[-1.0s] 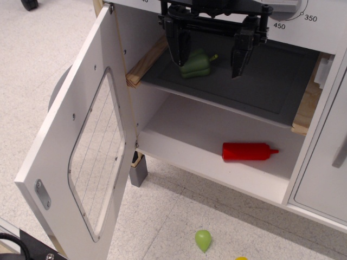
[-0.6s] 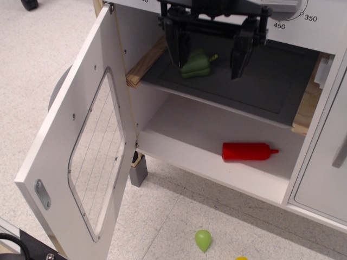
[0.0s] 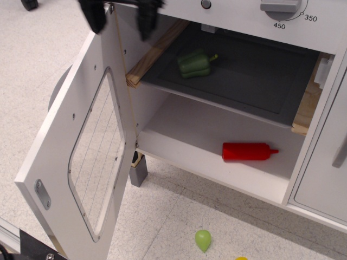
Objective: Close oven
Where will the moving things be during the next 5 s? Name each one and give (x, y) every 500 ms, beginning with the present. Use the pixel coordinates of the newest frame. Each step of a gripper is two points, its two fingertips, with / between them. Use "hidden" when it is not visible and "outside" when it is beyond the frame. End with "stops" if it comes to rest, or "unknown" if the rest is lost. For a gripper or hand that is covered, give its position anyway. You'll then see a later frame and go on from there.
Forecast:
white oven door with window: (86, 148) (86, 149) (89, 150) (108, 152) (152, 147) (164, 143) (161, 144) (162, 144) (173, 140) (197, 124) (213, 106)
black robot gripper: (98, 32)/(145, 40) (50, 34)/(97, 40) (63, 63)/(111, 65) (85, 84)/(134, 83) (128, 90)/(178, 87) (116, 92)/(163, 95) (71, 95)/(114, 110) (75, 116)/(113, 138) (126, 132)/(168, 151) (187, 124)/(231, 135) (230, 99)/(276, 104)

